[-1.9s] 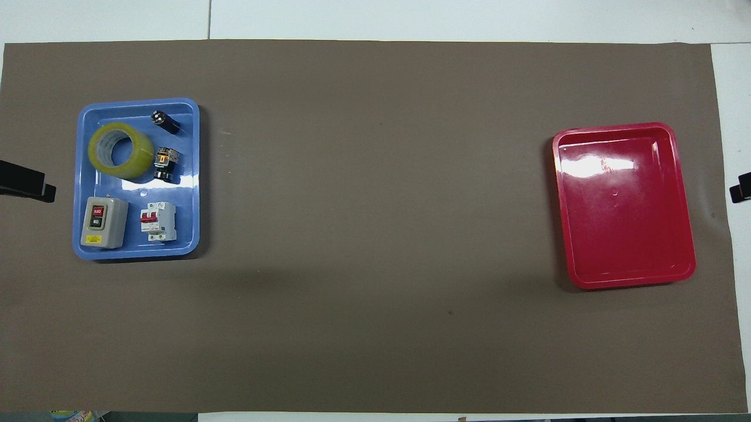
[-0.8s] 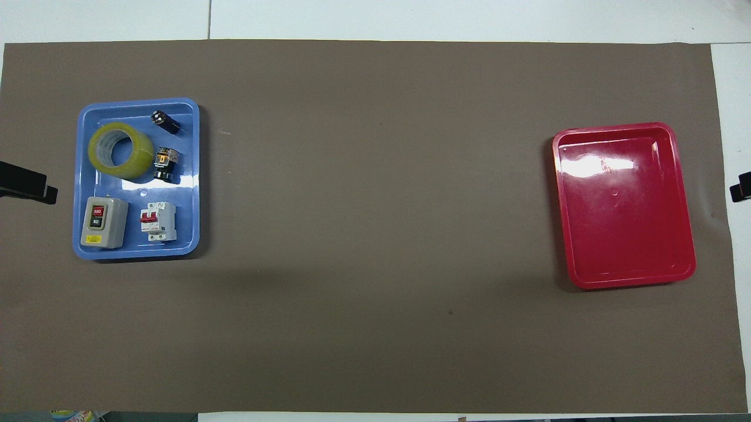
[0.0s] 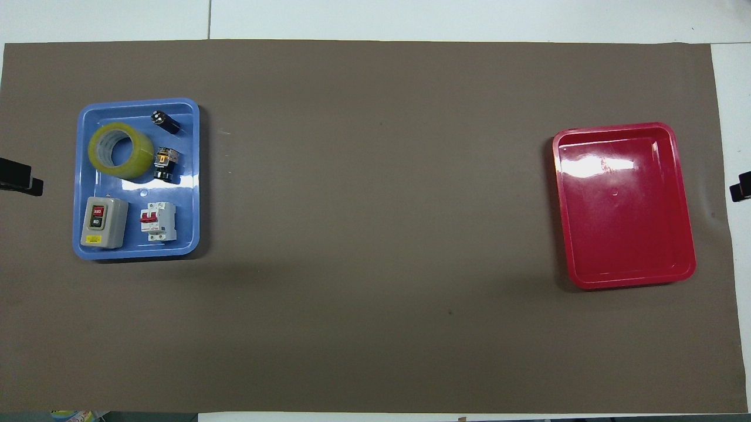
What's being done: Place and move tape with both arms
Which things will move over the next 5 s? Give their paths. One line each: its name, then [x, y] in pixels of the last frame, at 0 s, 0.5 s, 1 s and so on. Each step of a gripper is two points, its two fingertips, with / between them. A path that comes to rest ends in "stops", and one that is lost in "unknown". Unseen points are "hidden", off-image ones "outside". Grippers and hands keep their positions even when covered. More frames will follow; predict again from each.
yellow tape roll: [121, 150] [121, 150] [121, 150] [121, 150] [122, 151] [124, 155] [94, 145] [184, 165] [284, 182] [372, 197] [382, 204]
robot's left gripper: [31, 187]/outside [59, 154]/[2, 170] [85, 137]/[40, 158] [102, 149]/[64, 173] [117, 150]/[82, 174] [112, 164]/[104, 169] [77, 154]/[68, 159] [164, 169]/[154, 172] [279, 187]/[269, 188] [354, 196]/[345, 198] [369, 205]/[359, 206]

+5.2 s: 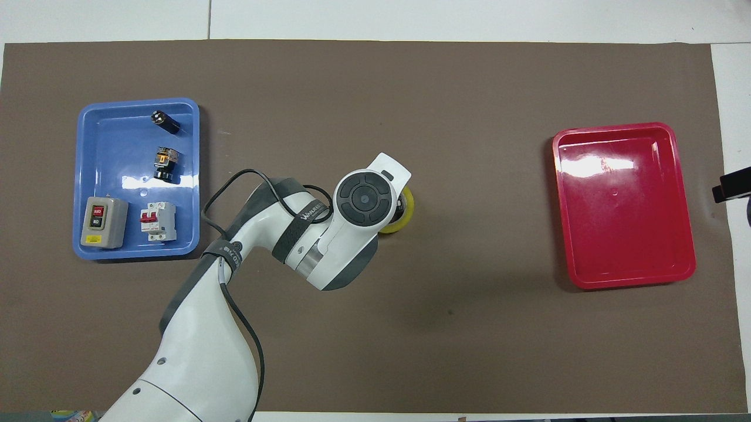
yellow tape roll: [386, 206] [386, 206] [386, 206] [386, 206] [387, 207] [397, 206] [453, 197] [606, 193] [639, 204] [620, 205] [617, 206]
robot's left gripper: [374, 205]/[356, 208] [329, 190]/[283, 198] [200, 176]/[147, 182] [93, 172]/[34, 179] [63, 179]/[0, 184] [63, 189]/[0, 194] stops
robot's right gripper: outside/[724, 196] [684, 180]/[621, 188] [481, 179]/[431, 183] [441, 206]/[398, 211] [436, 203]/[399, 206] [420, 208]/[408, 209] [473, 191]/[463, 193] [645, 184]/[636, 188] [668, 191]/[660, 195] [649, 194]/[640, 198] [658, 189]/[633, 199]

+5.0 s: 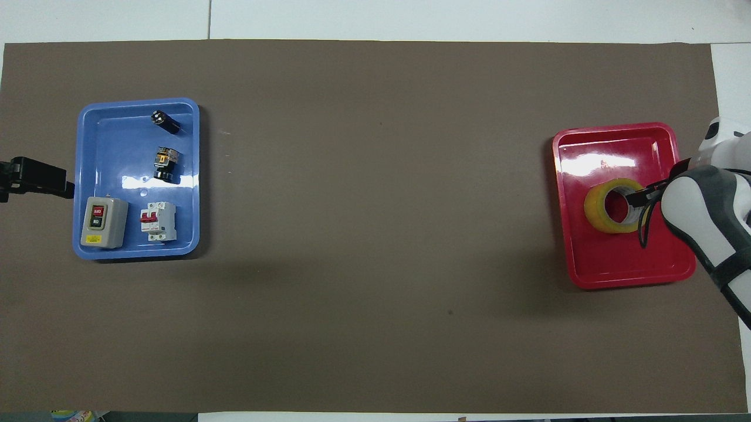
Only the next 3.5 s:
robot's right gripper: [660, 188]/[634, 199] [730, 179]/[682, 192] outside/[731, 201] outside/[730, 211] outside/[740, 208] outside/[728, 209] outside/[728, 200] outside/[720, 193]

